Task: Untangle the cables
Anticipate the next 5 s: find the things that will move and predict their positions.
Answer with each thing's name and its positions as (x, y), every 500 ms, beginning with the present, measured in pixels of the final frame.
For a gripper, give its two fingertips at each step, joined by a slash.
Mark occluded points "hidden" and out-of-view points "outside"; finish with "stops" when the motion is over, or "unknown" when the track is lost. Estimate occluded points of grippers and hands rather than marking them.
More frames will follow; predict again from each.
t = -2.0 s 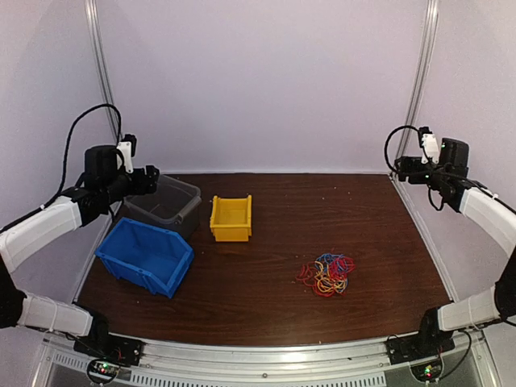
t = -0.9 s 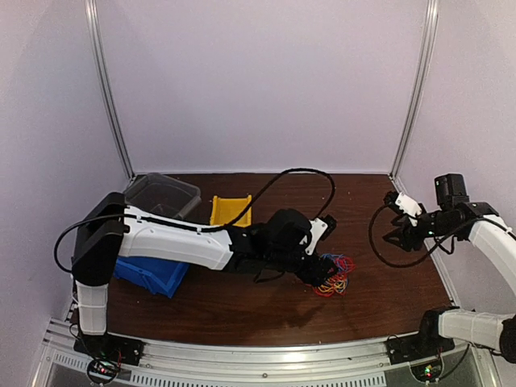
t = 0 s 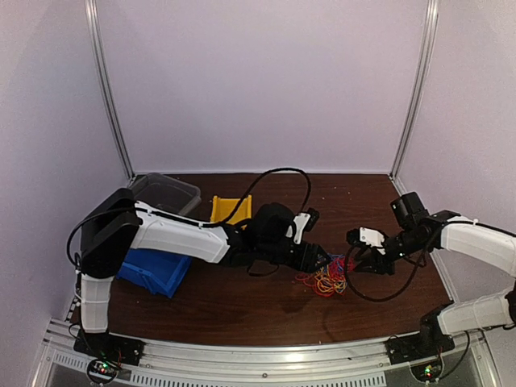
red cable: (339, 267) (339, 267) (340, 262) (342, 235) (342, 199) (347, 151) (351, 157) (355, 180) (357, 197) (360, 190) (374, 141)
red cable: (322, 276) (322, 276) (323, 275) (326, 267) (326, 243) (323, 243) (321, 248) (320, 252) (318, 253) (316, 257) (326, 250)
red cable: (314, 278) (314, 278) (314, 278) (316, 275) (320, 264) (318, 262) (317, 262) (317, 262) (315, 267) stops
blue cable: (329, 261) (329, 261) (330, 260) (335, 249) (338, 221) (326, 222) (320, 229) (317, 236) (318, 236) hidden (320, 241)
blue cable: (338, 275) (338, 275) (338, 274) (339, 270) (339, 258) (342, 259) stops
yellow cable: (329, 280) (329, 280) (329, 280) (330, 279) (332, 272) (332, 270) stops
robot's left gripper: (314, 256)/(330, 261) (317, 258)/(331, 263) (320, 259)/(334, 263) (325, 258)/(338, 262) (328, 262)/(333, 263) (324, 272)/(324, 272) (318, 278)/(318, 278) (316, 271)/(328, 277) (313, 240)/(329, 251) (328, 230)/(339, 240) (328, 250)/(328, 250)
robot's right gripper: (354, 270)/(355, 260) (350, 264)/(350, 262) (350, 263)/(350, 262) (352, 203)/(352, 203) (361, 152)/(361, 152) (374, 83)/(374, 83) (398, 36)/(398, 36) (383, 133)/(383, 133) (386, 152)/(386, 152) (388, 144)/(388, 144) (400, 96)/(400, 96)

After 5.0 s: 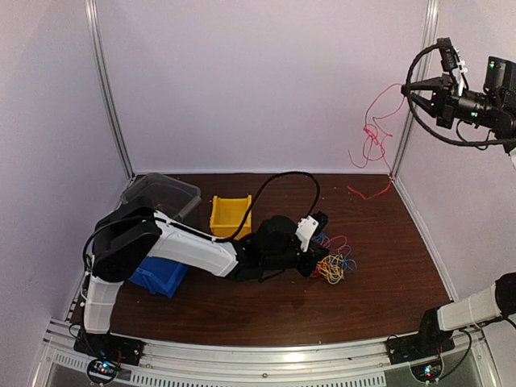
red cable: (375, 137) (368, 162) (371, 192) (372, 202) (368, 216) stops
red cable: (327, 250) (323, 254) (317, 259) (315, 260) (315, 260) (315, 260) (314, 258) stops
robot's left gripper: (327, 252)/(327, 252) (322, 258)/(328, 263) (320, 232)/(331, 240) (320, 225)/(333, 236) (339, 222)/(350, 236) (361, 233)/(367, 246) (356, 226)/(365, 239) (330, 243)/(342, 254) (340, 230)/(350, 235) (353, 229)/(355, 230) (358, 223)/(361, 224)
robot's right gripper: (403, 90)/(403, 90) (407, 91)/(407, 91) (398, 144)/(398, 144) (394, 164)/(394, 164) (395, 164)/(395, 164) (394, 168)/(394, 168) stops

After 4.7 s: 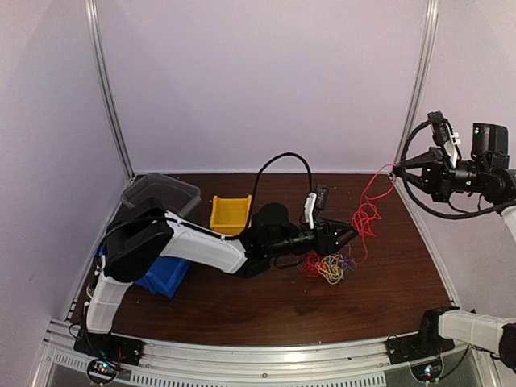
red cable: (367, 213) (366, 215) (340, 207) (309, 196) (279, 179) (264, 230) (255, 234) (256, 210) (265, 181) (264, 165) (259, 157)
robot's left gripper: (350, 227)/(358, 231) (357, 226)/(357, 226) (279, 150)/(279, 150) (187, 158)/(187, 158) (117, 141)/(117, 141) (125, 130)/(125, 130) (180, 166)/(180, 166) (212, 144)/(212, 144) (232, 41)/(232, 41) (216, 22)/(216, 22) (196, 13)/(196, 13)
robot's right gripper: (394, 170)/(394, 170) (395, 168)/(395, 168) (385, 168)/(385, 168) (390, 177)/(390, 177) (396, 183)/(396, 183) (386, 202)/(390, 197) (380, 218)/(385, 215) (347, 209)/(352, 205) (314, 218)/(318, 209) (286, 249)/(287, 235) (278, 229)/(281, 220)

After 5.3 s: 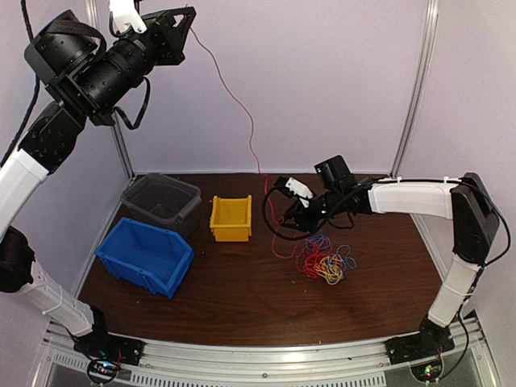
red cable: (256, 156) (255, 158) (262, 155) (322, 134) (293, 151) (305, 158) (305, 161) (307, 165) (295, 112) (263, 95) (222, 123)
blue cable: (318, 241) (318, 241) (316, 238) (307, 233) (309, 237) stops
robot's left gripper: (193, 11)/(193, 11) (187, 17)/(187, 17) (167, 70)/(167, 70) (183, 122)/(218, 130) (264, 149)/(296, 167) (287, 153)/(305, 162) (302, 150)/(307, 154) (308, 152)/(308, 152) (269, 6)/(269, 6) (266, 78)/(266, 78) (204, 88)/(204, 88)
robot's right gripper: (281, 224)/(285, 217) (272, 223)/(274, 217) (283, 155)/(283, 155) (321, 56)/(321, 56) (306, 71)/(306, 71) (299, 89)/(299, 89) (302, 88)/(302, 88) (311, 104)/(316, 95) (331, 204)/(338, 197) (333, 203)/(340, 193) (349, 191)/(356, 182)

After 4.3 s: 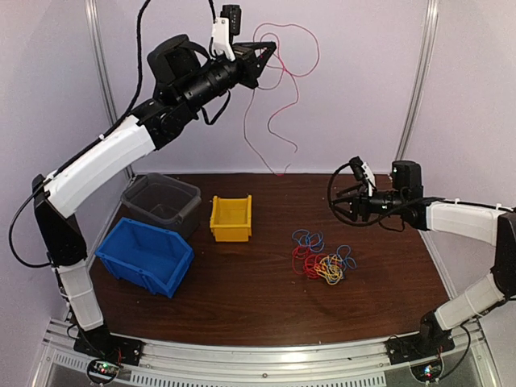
red cable: (279, 84) (238, 112) (198, 140) (164, 165) (162, 180) (161, 196) (162, 203) (162, 209) stops
robot's left gripper: (274, 46)/(274, 46) (230, 80)/(230, 80) (183, 120)/(183, 120) (153, 141)/(153, 141) (158, 166)/(158, 166) (156, 186)/(156, 186) (154, 193)/(162, 195) (163, 147)/(180, 149) (238, 198)/(251, 207) (252, 235)/(263, 244) (257, 230)/(268, 238)
robot's right gripper: (330, 203)/(337, 195) (345, 194)/(352, 184) (349, 192)/(356, 182) (348, 193)/(356, 184) (348, 193)/(356, 184) (348, 193)/(356, 184) (349, 193)/(356, 183) (352, 190)/(358, 181) (339, 237)/(341, 224) (325, 262)/(327, 251) (320, 259)/(321, 250)

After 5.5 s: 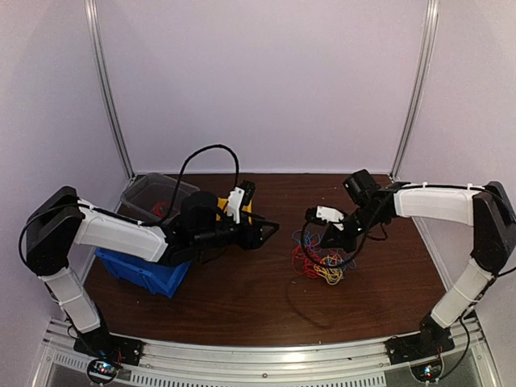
red cable: (306, 257) (335, 190) (356, 142) (391, 73) (356, 165) (369, 165) (360, 171) (365, 169) (359, 168) (361, 161) (363, 155)
red cable: (312, 267) (312, 264) (314, 258) (319, 251) (315, 253) (311, 255) (310, 256) hidden (313, 256) hidden hidden
yellow cable: (330, 268) (331, 267) (334, 262) (334, 253) stops
robot's left gripper: (265, 221)/(278, 228) (323, 223)/(336, 235) (337, 237)/(338, 238) (334, 255)/(335, 256) (319, 224)/(332, 235) (334, 207)/(348, 220) (342, 214)/(354, 224) (333, 241)/(343, 250) (349, 220)/(352, 221) (344, 232)/(347, 234) (332, 252)/(332, 252)
robot's right gripper: (321, 246)/(321, 246) (339, 157)/(339, 157) (369, 83)/(369, 83) (401, 24)/(401, 24) (381, 97)/(381, 97) (381, 115)/(381, 115) (379, 114)/(379, 114) (381, 109)/(381, 109) (382, 108)/(382, 108) (384, 97)/(384, 97) (394, 70)/(394, 70)

